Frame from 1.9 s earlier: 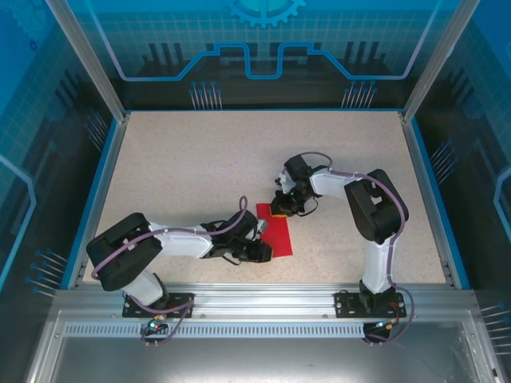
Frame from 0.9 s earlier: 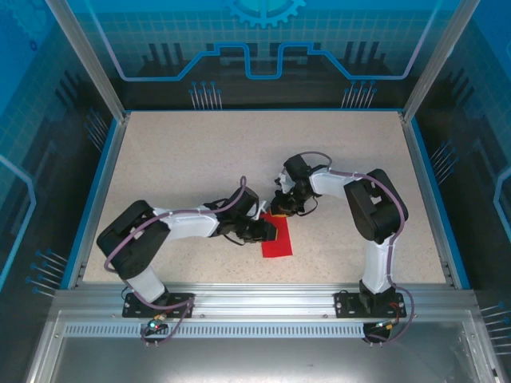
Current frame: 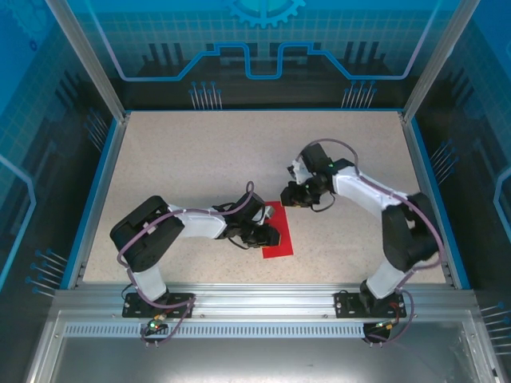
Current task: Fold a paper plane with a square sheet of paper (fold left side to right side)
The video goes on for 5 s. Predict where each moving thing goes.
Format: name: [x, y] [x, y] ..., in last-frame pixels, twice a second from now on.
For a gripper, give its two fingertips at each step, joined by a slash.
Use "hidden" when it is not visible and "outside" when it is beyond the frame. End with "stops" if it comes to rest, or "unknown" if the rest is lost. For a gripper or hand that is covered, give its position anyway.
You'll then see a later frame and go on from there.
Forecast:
robot's left gripper: [272, 245]/[278, 244] [272, 245]/[278, 244] [269, 242]/[276, 241] [269, 240]/[275, 239] [265, 231]/[273, 229] [256, 217]/[263, 215] [272, 224]/[279, 223] [268, 217]/[275, 215] [259, 208]/[266, 206] [273, 206]/[279, 205] [272, 203]/[278, 201]
robot's right gripper: [282, 205]/[287, 205] [288, 248]/[289, 248] stops

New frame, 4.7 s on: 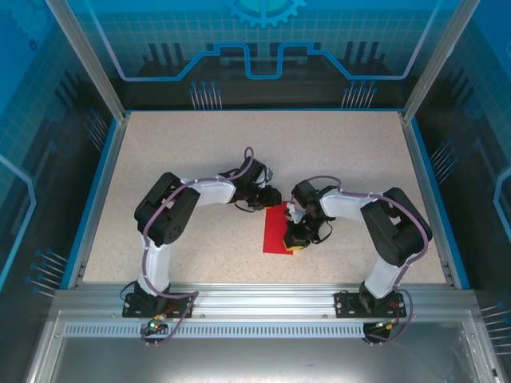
robot's left gripper: [273, 205]/[279, 204] [267, 196]/[273, 194] [255, 188]/[262, 186] [266, 217]/[274, 216] [267, 220]/[275, 219] [266, 221]/[274, 219] [265, 221]/[272, 220] stops
robot's right gripper: [288, 250]/[290, 250] [289, 250]/[290, 250] [286, 238]/[295, 238] [296, 212]/[309, 213] [298, 221]/[312, 222] [294, 225]/[307, 227] [284, 198]/[297, 200] [277, 199]/[289, 200] [273, 203]/[284, 203] [275, 210]/[284, 211] [274, 209]/[285, 210]

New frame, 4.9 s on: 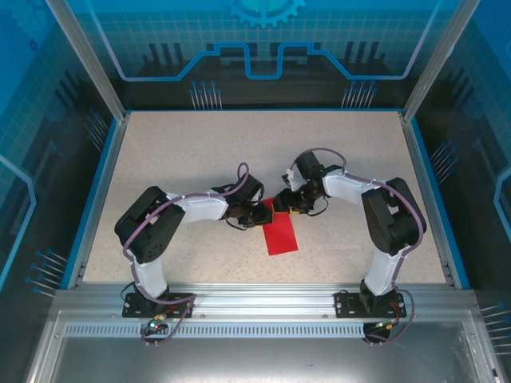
robot's left gripper: [263, 223]/[270, 222] [263, 223]/[270, 222] [264, 218]/[273, 217] [254, 222]/[265, 221] [252, 223]/[263, 222] [261, 227]/[270, 226] [267, 232]/[276, 231] stops
robot's right gripper: [274, 211]/[286, 212] [274, 209]/[285, 209] [282, 220]/[289, 221] [282, 218]/[290, 220] [286, 227]/[295, 229] [287, 230]/[300, 231] [289, 230]/[301, 231] [290, 231]/[303, 232] [289, 234]/[301, 236] [289, 241]/[300, 244] [289, 245]/[300, 248]

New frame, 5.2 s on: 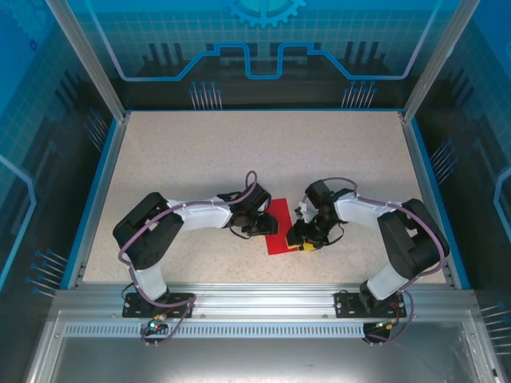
robot's left gripper: [265, 233]/[274, 232] [265, 233]/[274, 232] [265, 233]/[274, 232] [265, 233]/[274, 232] [264, 232]/[273, 232] [257, 223]/[270, 223] [247, 222]/[262, 222] [247, 222]/[261, 222] [247, 222]/[261, 222] [247, 218]/[260, 221] [256, 229]/[269, 236]
robot's right gripper: [289, 247]/[300, 249] [287, 248]/[299, 251] [286, 247]/[297, 249] [282, 241]/[293, 243] [281, 234]/[291, 238] [280, 232]/[288, 236] [281, 232]/[289, 236] [281, 233]/[289, 238] [278, 224]/[283, 226] [278, 211]/[278, 211] [277, 212]/[277, 212]

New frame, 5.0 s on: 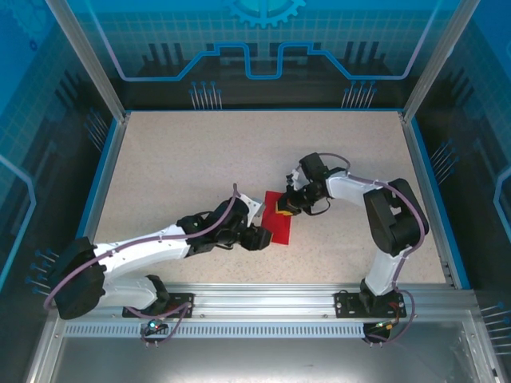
robot's left gripper: [256, 229]/[269, 236] [257, 230]/[271, 237] [272, 230]/[287, 241] [271, 226]/[285, 236] [273, 229]/[278, 233] [276, 232]/[277, 232] [276, 233]/[276, 233] [267, 230]/[267, 231] [263, 228]/[264, 228] [259, 224]/[260, 224] [257, 226]/[258, 226]
robot's right gripper: [277, 212]/[277, 212] [270, 211]/[271, 211] [272, 214]/[273, 215] [272, 214]/[273, 215] [272, 215]/[274, 215] [270, 213]/[280, 217] [299, 195]/[309, 201] [289, 233]/[290, 234] [283, 243]/[284, 244] stops

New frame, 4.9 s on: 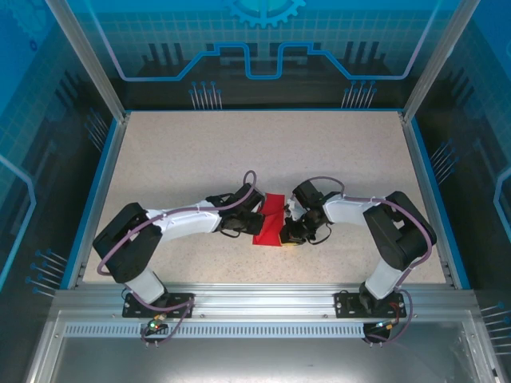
robot's right gripper: [282, 244]/[283, 244] [282, 244]/[283, 244] [282, 244]/[283, 244] [282, 244]/[283, 244] [282, 244]/[283, 244] [282, 243]/[286, 243] [282, 239]/[285, 239] [283, 241]/[285, 242] [283, 241]/[285, 241] [279, 226]/[281, 226] [269, 214]/[271, 215]

